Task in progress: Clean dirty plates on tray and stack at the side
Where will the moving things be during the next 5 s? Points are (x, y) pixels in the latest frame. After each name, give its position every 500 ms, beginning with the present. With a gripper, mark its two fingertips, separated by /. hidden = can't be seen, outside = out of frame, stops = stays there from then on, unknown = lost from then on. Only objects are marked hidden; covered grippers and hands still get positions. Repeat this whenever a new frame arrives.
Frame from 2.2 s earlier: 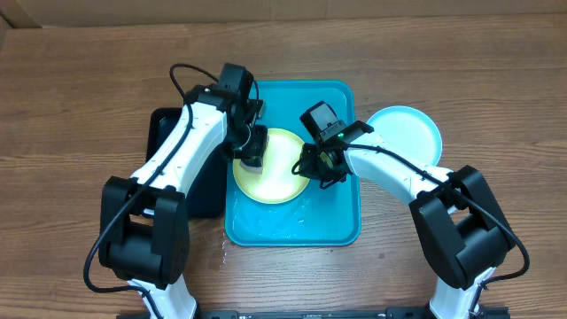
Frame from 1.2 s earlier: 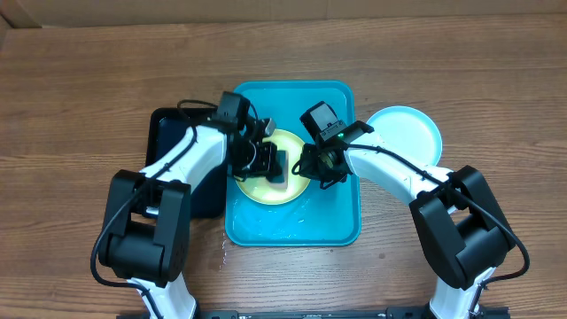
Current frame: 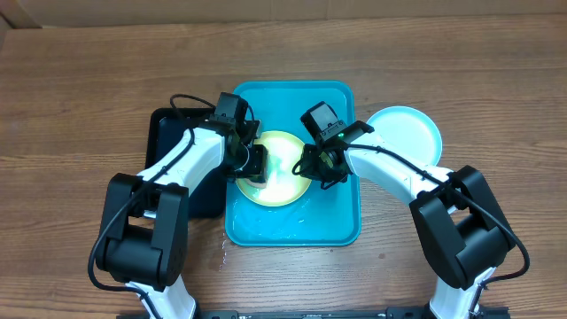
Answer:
green scrub sponge: (258, 170) (266, 155) (265, 157) (267, 167) (279, 161) (269, 165) (267, 168) (269, 164) (254, 165) (272, 175) (265, 171)
robot's left gripper: (258, 172)/(259, 172) (287, 153)/(287, 153) (261, 162)/(261, 162) (264, 176)/(264, 176) (280, 139)/(280, 139) (254, 167)/(254, 167) (273, 170)/(273, 170) (285, 140)/(285, 140) (253, 173)/(253, 173) (275, 179)/(275, 179) (267, 146)/(267, 146)

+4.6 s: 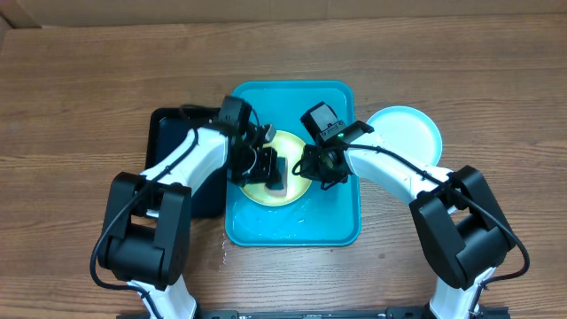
green scrub sponge: (276, 175) (262, 170) (270, 167) (279, 154) (268, 147) (266, 170) (238, 153) (207, 144) (178, 167) (183, 186) (184, 187)
robot's left gripper: (278, 178)/(278, 178) (263, 153)/(263, 153) (261, 172)/(262, 172) (285, 152)/(285, 152) (268, 151)/(269, 151) (269, 171)/(269, 171) (286, 152)/(286, 152) (197, 143)/(198, 143) (177, 167)/(177, 167) (173, 188)/(191, 182) (176, 161)/(200, 151)
robot's right gripper: (313, 174)/(313, 174) (313, 174)/(313, 174) (313, 174)/(313, 174) (313, 174)/(313, 174) (313, 174)/(313, 174) (313, 175)/(314, 175) (313, 175)/(313, 175) (313, 174)/(313, 175) (313, 174)/(313, 175) (313, 174)/(313, 175) (302, 171)/(320, 174)

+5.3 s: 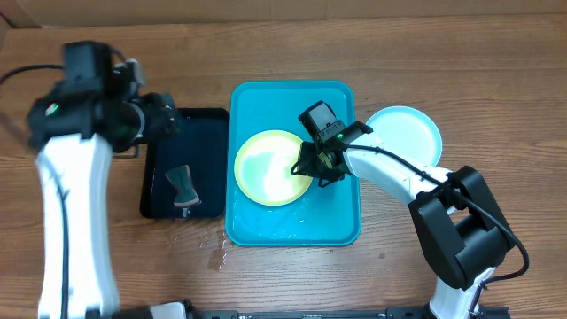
yellow plate: (273, 167) (273, 167) (277, 159) (274, 143) (229, 123) (191, 125) (178, 112) (165, 93) (151, 74) (144, 62) (144, 62)
robot's left gripper: (144, 131)/(178, 117) (108, 136)/(158, 115) stops
robot's right gripper: (302, 168)/(318, 171) (304, 167)/(317, 170) (310, 172)/(311, 172) (319, 144)/(319, 144) (273, 129)/(273, 130) (239, 130)/(239, 129) (228, 98)/(228, 98) (213, 55)/(213, 55) (198, 53)/(198, 53) stops

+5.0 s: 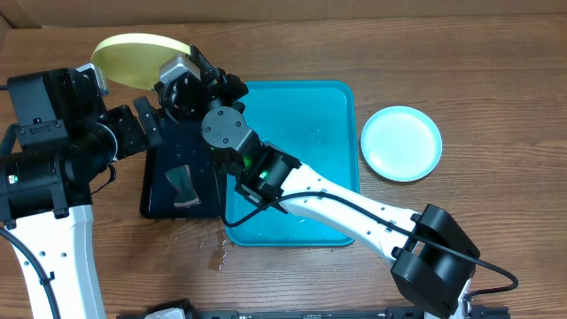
yellow plate: (144, 62) (149, 71) (167, 97) (184, 124) (272, 121) (365, 116) (405, 128) (400, 142) stops
robot's right gripper: (198, 53)/(198, 53) (198, 53)/(199, 53) (201, 62)/(202, 62) (230, 111)/(231, 111) (310, 87)/(310, 87) (420, 125)/(420, 125) (441, 153)/(441, 154) (417, 160)/(442, 180) (417, 154)/(440, 167) (411, 157)/(435, 167) (406, 158)/(430, 167)

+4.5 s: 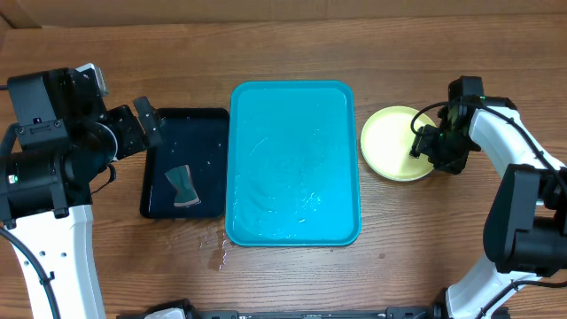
robot's right gripper: (410, 157)/(435, 167) (406, 158)/(430, 167) (410, 128)/(439, 136) (399, 120)/(437, 126) (399, 120)/(436, 126) (399, 120)/(436, 126) (399, 120)/(436, 126) (403, 112)/(442, 116) (453, 127)/(517, 114) (484, 246)/outside (438, 228)/(506, 205)

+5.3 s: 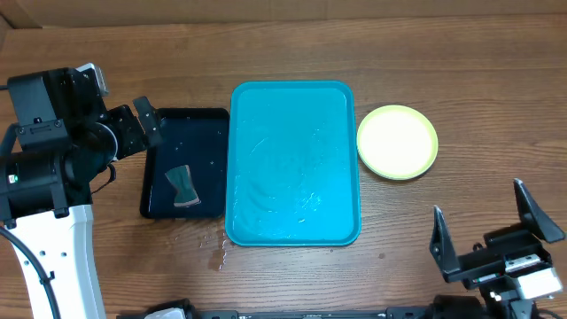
robot's left gripper: (108, 136)/(157, 115) (108, 136)/(157, 115) (108, 136)/(157, 115) (108, 136)/(157, 115) (108, 136)/(157, 115) (108, 136)/(157, 115) (128, 134)/(183, 121) (52, 216)/(125, 196) (61, 296)/(130, 279) (51, 232)/(124, 228) (99, 181)/(159, 181)
robot's right gripper: (441, 204)/(517, 179) (438, 172)/(495, 163) (419, 175)/(467, 170) (409, 182)/(457, 175) stops

